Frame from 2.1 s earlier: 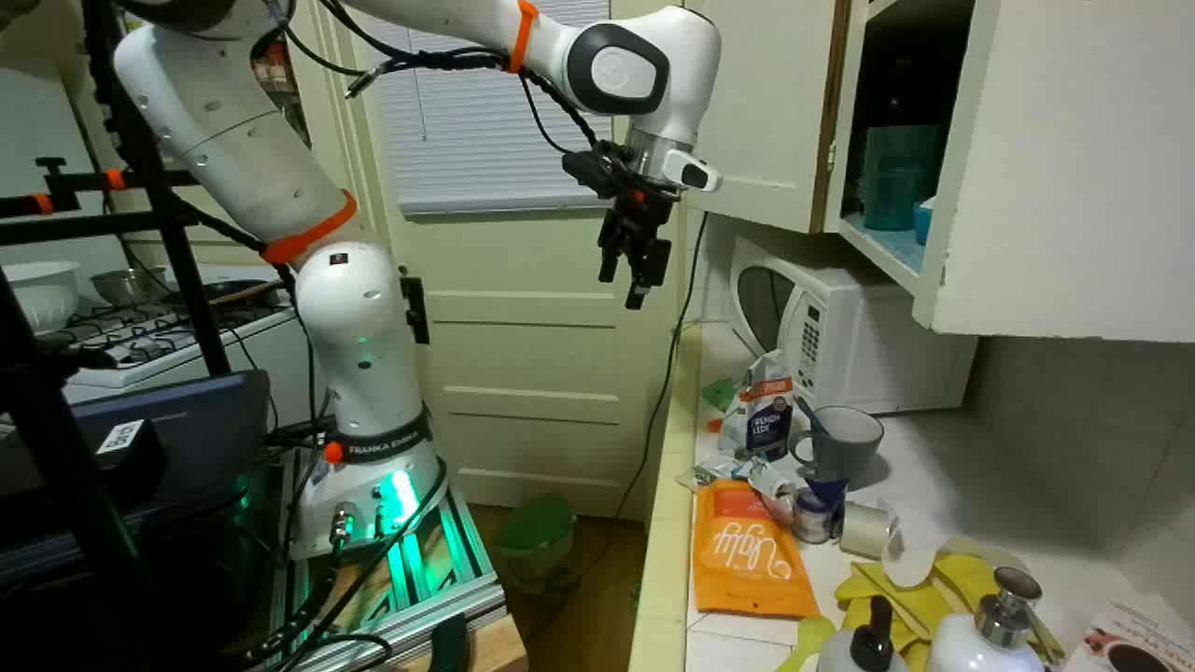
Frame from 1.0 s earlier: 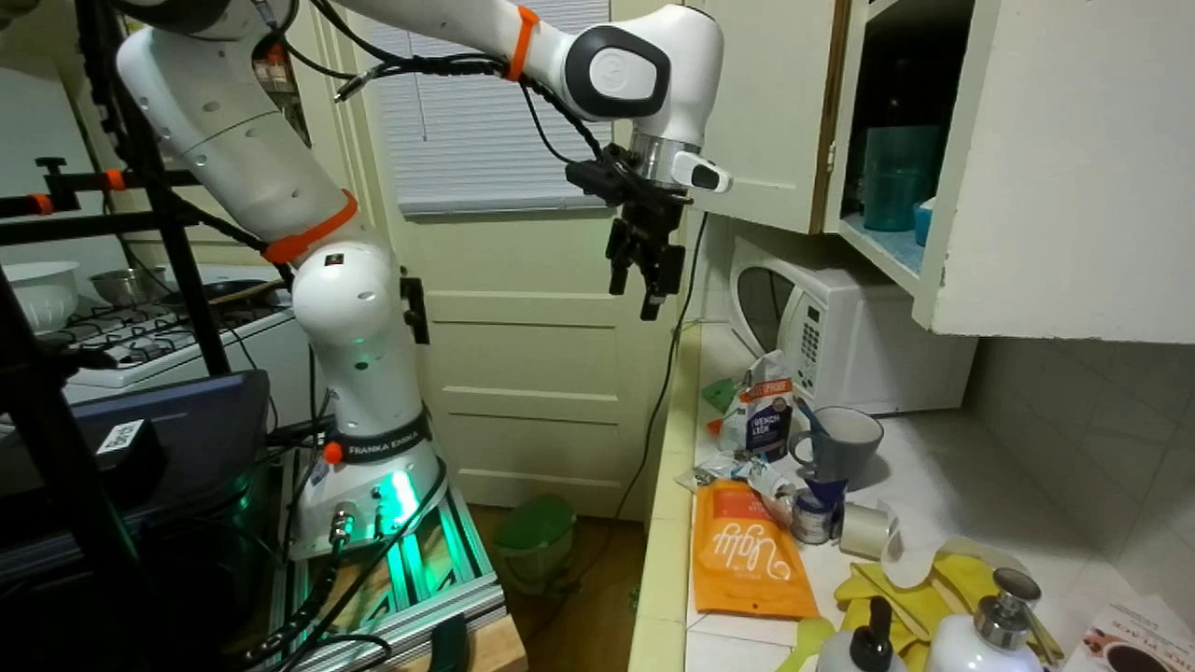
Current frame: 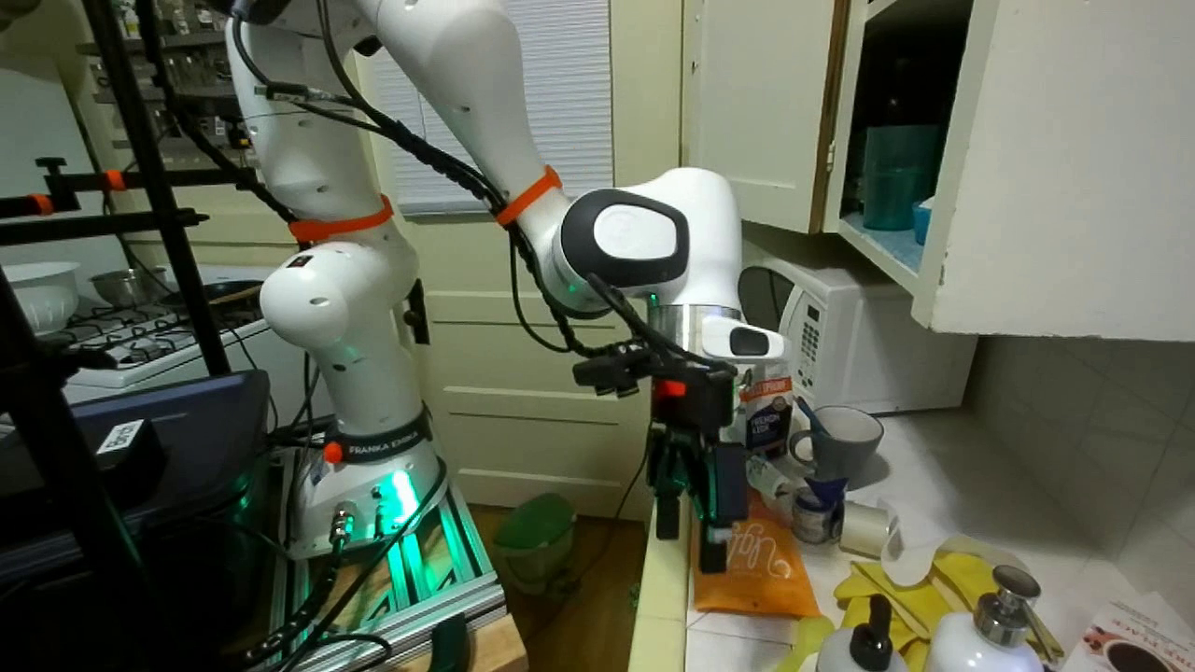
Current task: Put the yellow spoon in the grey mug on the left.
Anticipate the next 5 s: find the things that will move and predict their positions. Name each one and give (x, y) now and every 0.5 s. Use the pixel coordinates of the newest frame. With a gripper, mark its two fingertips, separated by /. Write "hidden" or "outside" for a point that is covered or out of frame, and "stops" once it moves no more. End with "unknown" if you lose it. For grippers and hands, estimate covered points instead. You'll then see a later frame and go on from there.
yellow spoon: (799, 653) (799, 653) (799, 653) hidden (799, 653) (799, 653) hidden hidden hidden (751, 663) hidden
white bottle with black pump: (863, 665) (863, 665) (863, 665) (873, 666) (885, 668) (887, 668) (887, 668) (888, 668) (898, 670) stops
gripper: (714, 568)/(669, 538) (734, 582)/(687, 552) (725, 651)/(677, 604) outside/(712, 651) (812, 666)/(732, 631) (795, 663)/(712, 633) outside/(702, 648) (796, 668)/(712, 638) outside/(713, 643) outside/(700, 627) outside/(678, 638)

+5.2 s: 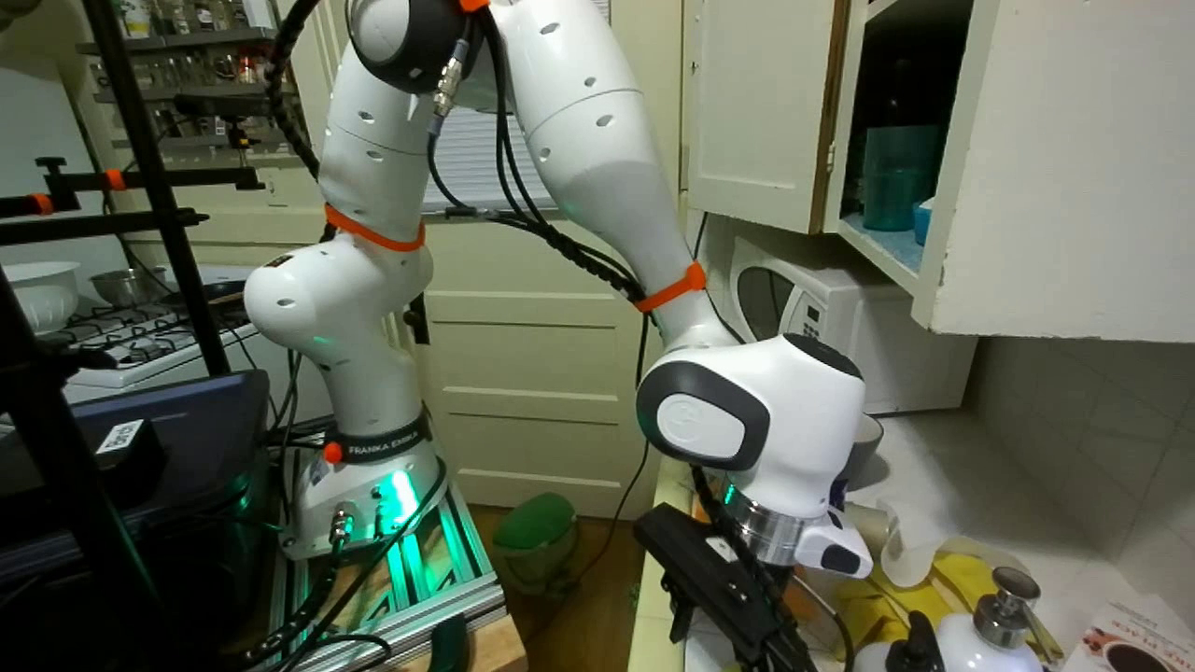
yellow spoon: hidden hidden hidden hidden (736, 618) (742, 576) (750, 527) (766, 473) (784, 422) (794, 397) (801, 389)
gripper: outside/(679, 643) outside/(697, 650) outside outside (743, 652)/(727, 645) (762, 612)/(743, 611) (761, 553)/(745, 555) (806, 476)/(790, 484) (789, 449)/(775, 459) (804, 409)/(792, 419) (812, 370)/(803, 379)

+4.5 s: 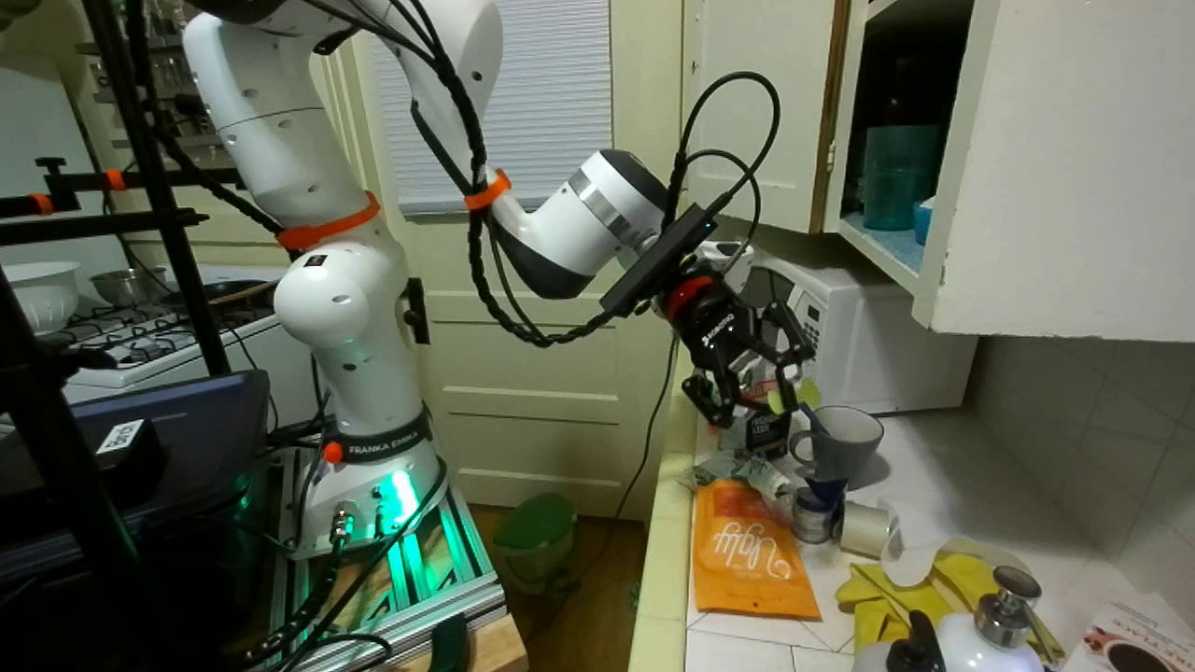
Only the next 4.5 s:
yellow spoon: (794, 398) (800, 389) (807, 381) (839, 384) (851, 390) (858, 409) (864, 427) stops
gripper: (802, 417)/(789, 427) (813, 367)/(803, 377) (832, 386)/(823, 395) (877, 374)/(869, 383) (880, 384)/(873, 392) (881, 389)/(874, 396) (895, 382)/(877, 401) (889, 356)/(851, 398) (821, 337)/(784, 383) (793, 267)/(763, 324)

